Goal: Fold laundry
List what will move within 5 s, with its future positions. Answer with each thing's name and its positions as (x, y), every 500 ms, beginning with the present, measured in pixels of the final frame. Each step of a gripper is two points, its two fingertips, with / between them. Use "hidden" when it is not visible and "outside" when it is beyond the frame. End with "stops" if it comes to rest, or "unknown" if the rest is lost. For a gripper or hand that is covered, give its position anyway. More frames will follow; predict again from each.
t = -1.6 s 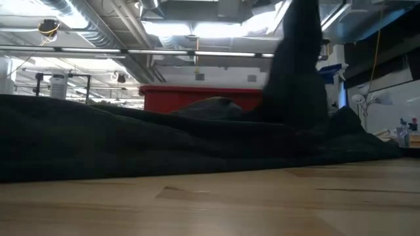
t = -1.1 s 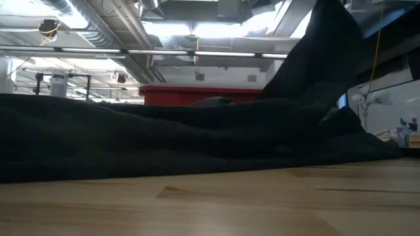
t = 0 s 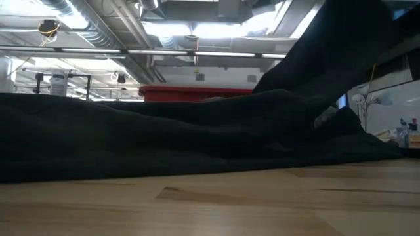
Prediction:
dark denim jeans: (207, 128) (199, 133) (194, 136) (195, 137) (193, 137) stops
robot's left gripper: outside outside outside outside outside outside (35, 8)/outside outside outside outside outside
robot's right gripper: outside (375, 39)/(375, 39) (375, 67)/(375, 67) (377, 69)/(387, 66) (348, 50)/(359, 55) (350, 17)/(356, 28) outside/(312, 10) outside/(261, 8) outside/(214, 4) (197, 5)/(204, 30) (197, 11)/(206, 34)

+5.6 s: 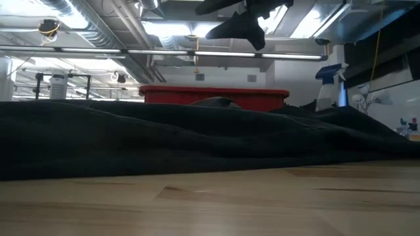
dark denim jeans: (190, 138) (184, 133) (178, 128) (166, 119) (155, 105) (150, 99) (148, 102) (148, 102) (148, 103) (144, 107) (140, 112)
robot's right gripper: (197, 13)/(206, 35) (197, 15)/(207, 36) (197, 13)/(206, 35) (193, 4)/(202, 27) (214, 43)/(225, 61) (254, 107)/(262, 114) (263, 131)/(265, 134) (245, 91)/(245, 91) (240, 114)/(240, 114) (215, 72)/(215, 72) (228, 81)/(228, 81)

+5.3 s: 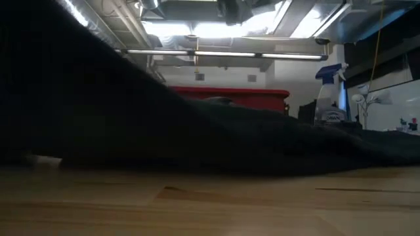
dark denim jeans: (138, 115) (135, 119) (140, 111) (141, 108) (141, 108) (153, 103) (160, 100) (163, 100) (166, 99) (170, 96) (175, 93)

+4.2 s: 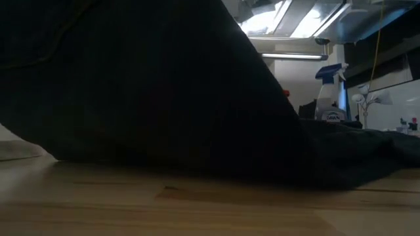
dark denim jeans: (167, 98) (172, 95) (177, 92) (187, 87) (203, 79) (167, 144) (209, 92) (207, 96) (209, 101) (219, 96) (164, 116)
robot's right gripper: outside outside outside outside (221, 32)/(226, 44) (210, 44)/(219, 57) (234, 39)/(245, 49) (344, 102)/(352, 107) (278, 91)/(288, 110) (270, 140)/(284, 155) (150, 101)/(166, 125)

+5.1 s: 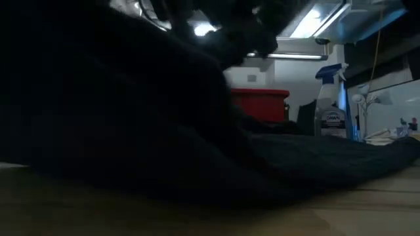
dark denim jeans: (151, 121) (151, 126) (150, 128) (149, 127) (148, 125) (148, 131) (161, 125) (194, 121) (202, 123) (210, 126) (210, 126)
robot's left gripper: outside outside outside outside outside outside outside (285, 41)/(285, 41) (291, 84)/(293, 82) (288, 77)/(295, 70) outside
robot's right gripper: (132, 83)/(147, 109) (223, 95)/(233, 101) (294, 134)/(306, 136) (247, 135)/(261, 143) (259, 116)/(272, 122) (284, 81)/(296, 87) (326, 63)/(336, 68) (343, 51)/(353, 57) (348, 53)/(358, 59) (349, 54)/(358, 59) (341, 44)/(347, 52)

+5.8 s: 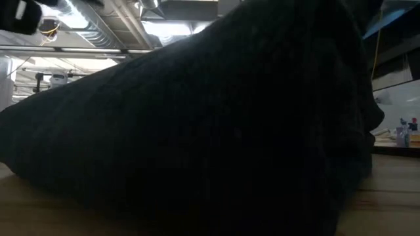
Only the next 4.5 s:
dark denim jeans: (210, 126) (207, 126) (184, 133) (190, 132) (190, 132) (190, 132) (190, 134) (189, 134) (185, 130) (184, 128)
robot's left gripper: outside (175, 69)/(178, 63) (108, 135)/(108, 135) (117, 73)/(117, 73) (1, 45)/(20, 26) outside/(0, 85) outside/(20, 125) outside (5, 161)/(35, 135) (5, 119)/(34, 82)
robot's right gripper: (314, 65)/(316, 71) (288, 116)/(290, 118) (341, 153)/(341, 153) (349, 138)/(349, 138) (327, 88)/(332, 100) (335, 92)/(341, 107) (336, 93)/(344, 108) (348, 99)/(355, 113) (341, 97)/(350, 111) (342, 96)/(350, 111)

